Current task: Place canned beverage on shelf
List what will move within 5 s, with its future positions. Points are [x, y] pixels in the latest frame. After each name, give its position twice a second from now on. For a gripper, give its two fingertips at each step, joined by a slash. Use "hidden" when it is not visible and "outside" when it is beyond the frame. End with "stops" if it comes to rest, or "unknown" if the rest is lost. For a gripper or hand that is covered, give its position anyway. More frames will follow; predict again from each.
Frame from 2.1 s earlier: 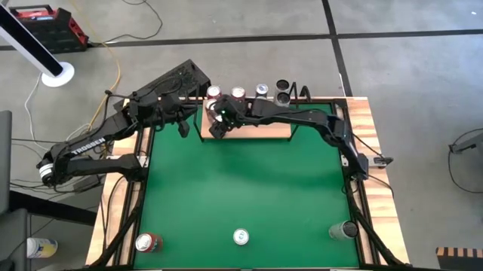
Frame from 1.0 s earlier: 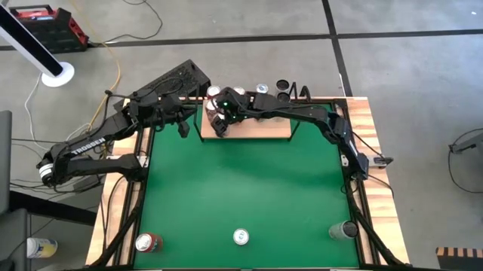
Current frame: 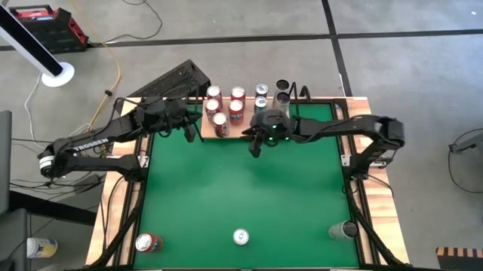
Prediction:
robot's left gripper: [203, 114]/[203, 114] [197, 118]/[197, 118] [188, 118]/[188, 118] [188, 118]/[188, 118] [188, 118]/[188, 118] [188, 118]/[188, 118] [190, 119]/[190, 119] [197, 123]/[197, 123] [207, 124]/[207, 124] [212, 128]/[212, 128] [220, 125]/[220, 125]
robot's right gripper: [240, 138]/[242, 134] [231, 133]/[231, 133] [230, 124]/[230, 124] [227, 125]/[227, 125] [224, 127]/[224, 127] [224, 125]/[224, 125] [222, 125]/[222, 125] [224, 124]/[224, 124] [223, 122]/[223, 122] [221, 124]/[221, 124] [228, 126]/[228, 126]

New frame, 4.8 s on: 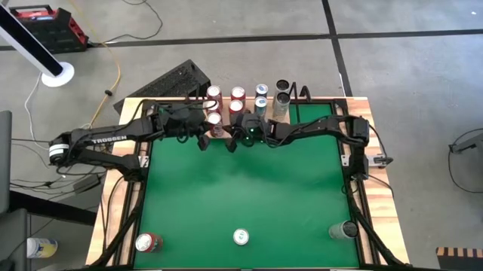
robot's left gripper: [215, 126]/[215, 126] [225, 128]/[225, 128] [224, 128]/[224, 128] [219, 127]/[219, 127] [218, 128]/[218, 128] [220, 128]/[220, 128] [219, 153]/[219, 153] [174, 221]/[174, 221] [144, 239]/[143, 242] [150, 234]/[143, 252] [154, 234]/[148, 256]
robot's right gripper: [222, 127]/[222, 127] [236, 118]/[236, 118] [244, 114]/[244, 114] [243, 116]/[243, 116] [243, 116]/[243, 116] [243, 117]/[243, 117] [243, 118]/[243, 117] [238, 138]/[238, 137] [240, 164]/[241, 164] [242, 173]/[242, 173] [242, 172]/[242, 172]

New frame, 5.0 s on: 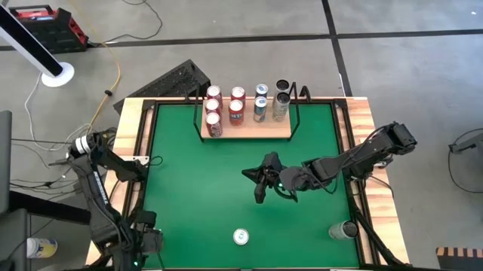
red can with blue label: [149, 242] [149, 242] hidden [214, 181] [234, 146] [238, 130] stops
robot's left gripper: [154, 234]/[148, 256] [152, 231]/[146, 253] [161, 228]/[156, 245] [210, 171]/[210, 185] [239, 134]/[242, 147] [236, 121]/[238, 134] [235, 120]/[236, 134] [235, 116]/[236, 134] [229, 113]/[232, 132] [201, 99]/[208, 115] [191, 107]/[200, 119]
robot's right gripper: [242, 172]/[242, 172] [242, 173]/[242, 173] [243, 174]/[244, 174] [258, 150]/[258, 150] [268, 124]/[268, 124] [267, 119]/[268, 119] [267, 118]/[267, 118] [266, 119]/[266, 119] [264, 128]/[264, 128] [246, 135]/[246, 135] [244, 134]/[244, 134]

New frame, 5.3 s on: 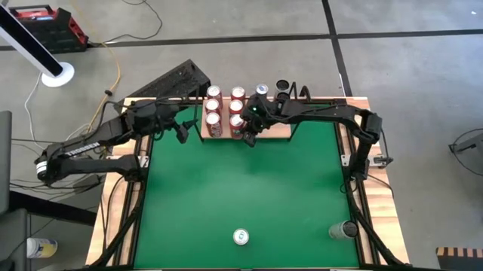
robot's left gripper: [189, 107]/[198, 119] [189, 106]/[198, 119] [189, 106]/[197, 119] [190, 107]/[198, 120] [207, 118]/[209, 134] [198, 135]/[197, 150] [189, 132]/[190, 146] stops
robot's right gripper: [241, 132]/[241, 132] [240, 131]/[241, 131] [241, 133]/[241, 133] [240, 139]/[240, 139] [246, 182]/[246, 182] [239, 245]/[239, 241] [240, 243]/[239, 224] [241, 243]/[240, 222] [241, 246]/[240, 224] stops

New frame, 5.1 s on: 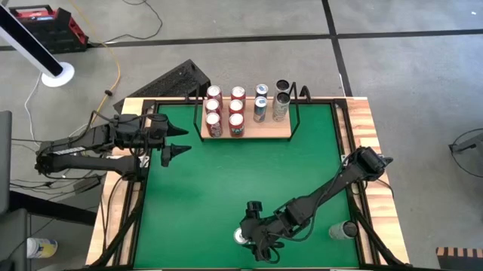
slim teal can: [241, 236] [241, 236] [242, 230] [252, 181] [255, 129] [260, 123] stops
robot's left gripper: [189, 133]/[192, 147] [189, 133]/[192, 147] [189, 132]/[192, 146] [189, 123]/[194, 138] [186, 104]/[193, 120] [181, 96]/[189, 109] [185, 95]/[194, 106] stops
robot's right gripper: [243, 246]/[240, 224] [241, 246]/[239, 225] [240, 238]/[240, 224] [247, 189]/[249, 174] [251, 127]/[255, 115] [255, 124]/[258, 113] [256, 126]/[260, 116] [254, 126]/[259, 114] [255, 125]/[260, 113] [256, 121]/[262, 109] [262, 123]/[268, 111]

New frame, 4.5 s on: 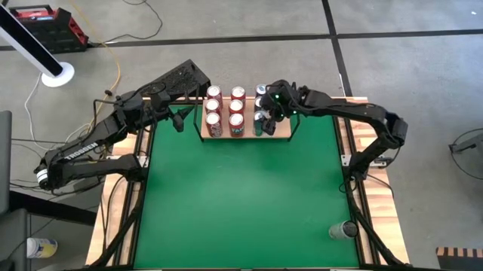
robot's left gripper: [185, 93]/[194, 105] [186, 94]/[195, 106] [197, 103]/[202, 118] [200, 110]/[204, 122] [206, 129]/[207, 139] [207, 130]/[209, 142] [207, 131]/[209, 143] [207, 132]/[209, 144] [206, 133]/[209, 145] [206, 130]/[209, 142] [206, 128]/[209, 141]
robot's right gripper: [256, 121]/[262, 109] [262, 123]/[268, 111] [295, 195]/[307, 186] [342, 240]/[352, 225] [362, 242]/[363, 222] [358, 236]/[355, 217] [352, 236]/[348, 217] [352, 236]/[348, 217] [351, 236]/[348, 217] [355, 240]/[355, 221] [357, 239]/[357, 220]

